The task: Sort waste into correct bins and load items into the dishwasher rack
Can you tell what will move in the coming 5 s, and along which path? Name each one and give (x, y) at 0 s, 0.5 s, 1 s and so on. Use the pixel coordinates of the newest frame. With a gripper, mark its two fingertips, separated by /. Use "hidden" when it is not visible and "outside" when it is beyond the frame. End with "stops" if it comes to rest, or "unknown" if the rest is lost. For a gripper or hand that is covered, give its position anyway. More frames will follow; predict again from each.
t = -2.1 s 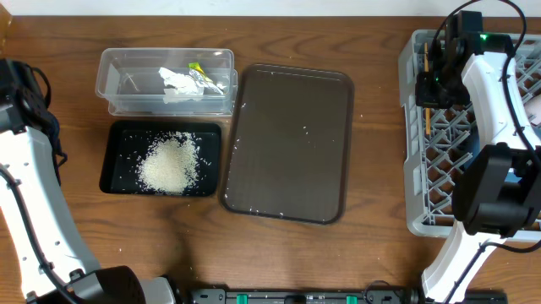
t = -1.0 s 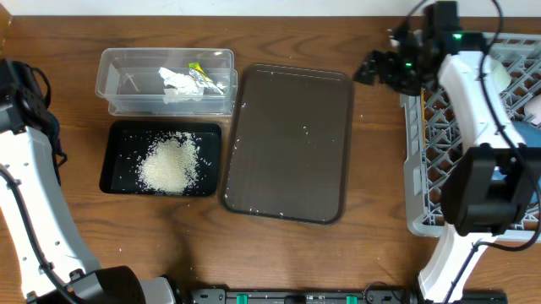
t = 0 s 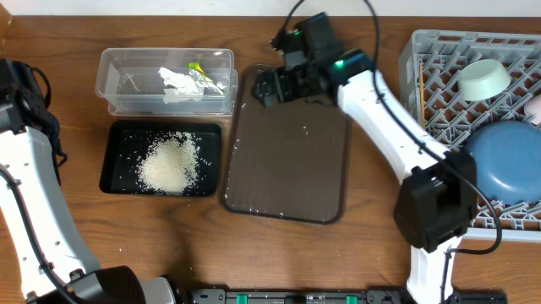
brown serving tray: (289, 144) (289, 144) (289, 144) (289, 144) (289, 144) (290, 144) (291, 144) (294, 145) (303, 145) (309, 143) (311, 140)
robot's right gripper: (256, 92)/(289, 85) (248, 99)/(281, 90) (243, 103)/(274, 96) (300, 128)/(329, 122) (332, 133)/(357, 134) (335, 146)/(354, 148) (341, 146)/(352, 146) (355, 146)/(358, 146) (363, 144)/(364, 145) (370, 145)/(371, 145) (372, 139)/(372, 139)

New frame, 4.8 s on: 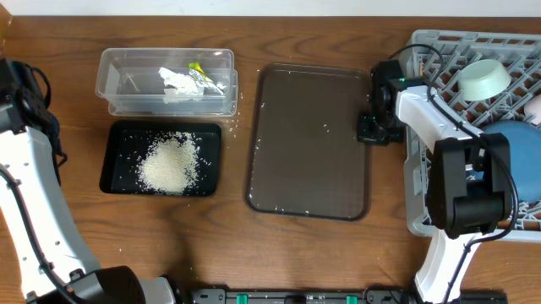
robot's right gripper: (371, 142)/(372, 142) (372, 138)/(374, 138) (372, 138)/(374, 138) (372, 137)/(374, 137) (371, 136)/(376, 136) (368, 138)/(387, 139) (377, 115)/(400, 118) (328, 155)/(372, 146) (330, 164)/(374, 156) (327, 150)/(369, 139) (343, 173)/(379, 161)

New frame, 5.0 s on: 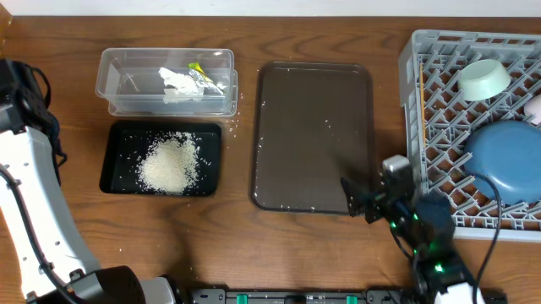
robot's left gripper: (31, 205)/(26, 159) (31, 205)/(26, 159) (31, 205)/(26, 159) (31, 205)/(26, 159) (31, 205)/(26, 159) (31, 205)/(26, 159) (31, 205)/(26, 159) (31, 205)/(26, 159) (47, 222)/(49, 178) (95, 212)/(110, 172) (112, 224)/(135, 189)
robot's right gripper: (343, 173)/(379, 161) (357, 186)/(393, 175) (377, 175)/(420, 165) (384, 173)/(429, 165) stops

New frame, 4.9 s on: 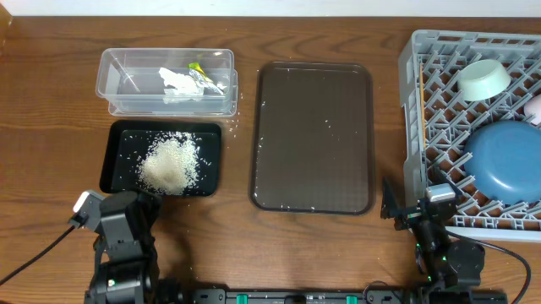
robot's left gripper: (112, 223)/(135, 189) (115, 210)/(146, 183) (135, 181)/(171, 169) (148, 170)/(187, 167) (153, 174)/(193, 171) stops

